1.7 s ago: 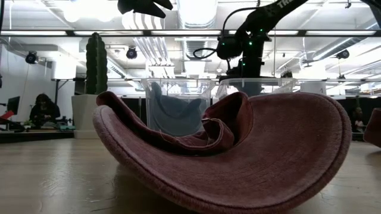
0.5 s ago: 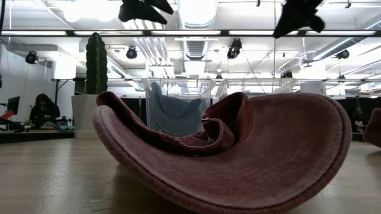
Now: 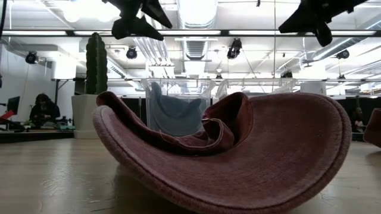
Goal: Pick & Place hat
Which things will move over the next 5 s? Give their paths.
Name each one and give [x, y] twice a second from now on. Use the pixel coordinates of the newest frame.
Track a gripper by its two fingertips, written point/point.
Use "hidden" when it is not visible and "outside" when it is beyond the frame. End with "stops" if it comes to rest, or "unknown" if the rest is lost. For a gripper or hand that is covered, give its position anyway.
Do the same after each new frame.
robot's left gripper: [163, 37]/[171, 26] [165, 20]/[173, 5] outside outside [103, 8]/outside [108, 19]/outside [98, 53]/[133, 33] [96, 72]/[131, 53] [105, 82]/[141, 60] [89, 94]/[128, 73] [94, 113]/[131, 94]
robot's right gripper: [279, 30]/[280, 31] [276, 32]/[277, 33] [277, 26]/[277, 28] [278, 22]/[278, 24] [279, 22]/[279, 23] stops

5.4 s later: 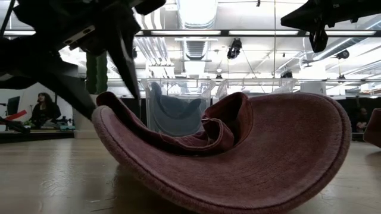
maroon corduroy cap: [225, 152] [225, 152] [228, 153] [226, 146] [253, 132] [239, 15] [233, 2] [227, 15] [225, 20] [227, 19] [229, 19]
robot's left gripper: [104, 115]/[141, 95] [112, 120]/[147, 100] [145, 163]/[181, 140] [177, 138]/[192, 126] [199, 113]/[200, 112] [202, 8]/[203, 7] outside [203, 3]/[203, 3] [202, 10]/[202, 9] [202, 10]/[203, 10] [206, 9]/[207, 9]
robot's right gripper: [281, 21]/[281, 23] [281, 21]/[281, 23] [281, 21]/[281, 23] [282, 23]/[281, 25] [282, 27]/[282, 28] [281, 23]/[281, 25] [283, 19]/[283, 21] outside outside/[275, 3] outside/[265, 9] outside/[264, 10]

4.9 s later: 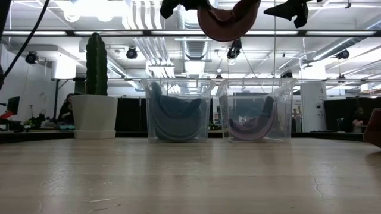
maroon corduroy cap: [229, 19] [229, 21] [229, 24] [234, 27] [238, 24] [238, 26] [244, 29] [248, 33] [252, 39] [256, 47] [256, 60]
robot's left gripper: [206, 9]/[207, 8] [208, 8]/[208, 8] [206, 14]/[206, 14] [213, 18]/[213, 17] [216, 13]/[216, 13] [218, 12]/[218, 12] [220, 12]/[223, 9] [223, 13]/[226, 11] [219, 18]/[222, 15] [202, 22]/[205, 20] [187, 25]/[190, 23]
robot's right gripper: outside/[264, 11] [254, 3]/[262, 17] [248, 1]/[254, 17] outside/[255, 14] [247, 8]/[255, 22] [245, 25]/[248, 30] [250, 24]/[250, 24] [254, 21]/[254, 21] [257, 22]/[257, 23] [263, 26]/[263, 26] [260, 47]/[260, 47]

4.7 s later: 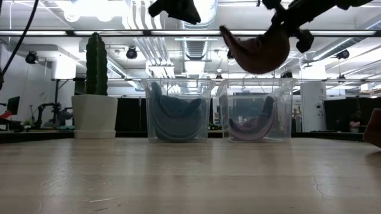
maroon corduroy cap: [257, 50] [255, 66] [253, 80] [254, 83] [255, 85] [256, 87] [255, 89] [255, 91] [255, 96] [255, 98] [255, 101]
robot's left gripper: [194, 23]/[198, 21] [183, 29]/[187, 28] [180, 32]/[184, 32] [180, 32]/[183, 31] [180, 32]/[183, 31] [181, 32]/[184, 31] [179, 37]/[182, 36] [180, 37]/[183, 36] [180, 36]/[183, 36] [180, 36]/[183, 36] [182, 33]/[185, 33]
robot's right gripper: [264, 35]/[264, 36] [260, 51]/[261, 52] [256, 61]/[256, 61] [254, 63]/[255, 63] [254, 66]/[255, 66] [252, 66]/[253, 67] [249, 65]/[255, 69] [251, 69]/[258, 72] [255, 74]/[265, 79] [262, 69]/[273, 73] [257, 65]/[266, 70]

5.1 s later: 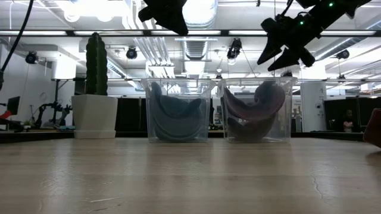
maroon corduroy cap: [374, 128] [374, 128] [374, 128] [374, 128] [374, 128] [374, 128] [374, 128] [373, 128] [367, 128] [361, 130] [355, 133]
robot's left gripper: [182, 33]/[185, 33] [185, 33]/[188, 32] [190, 32]/[193, 29] [190, 31]/[193, 29] [188, 41]/[191, 38] [189, 39]/[192, 37] [189, 39]/[192, 37] [189, 39]/[192, 36] [190, 38]/[193, 36] [192, 35]/[195, 33] [192, 35]/[195, 33]
robot's right gripper: [258, 64]/[267, 69] [279, 58]/[286, 68] [328, 57]/[332, 73] outside outside outside outside outside outside outside outside

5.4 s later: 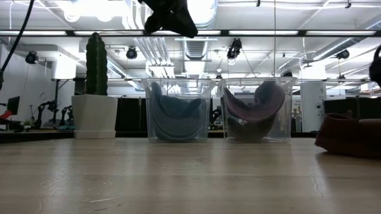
maroon corduroy cap: [352, 136] [337, 109] [307, 43] [286, 17] [276, 13] [267, 26] [255, 60] [253, 78] [253, 85] [253, 87] [254, 88]
robot's left gripper: [192, 35]/[195, 33] [193, 35]/[196, 33] [188, 39]/[191, 36] [181, 36]/[183, 32] [181, 34]/[183, 30] [177, 24]/[178, 20] stops
robot's right gripper: outside outside [343, 51]/[343, 51] [302, 17]/[302, 17] [295, 23]/[295, 23] [278, 23]/[278, 23] [260, 53]/[260, 53] [262, 80]/[262, 80] [265, 79]/[266, 80] [264, 73]/[271, 76] [263, 55]/[267, 58]

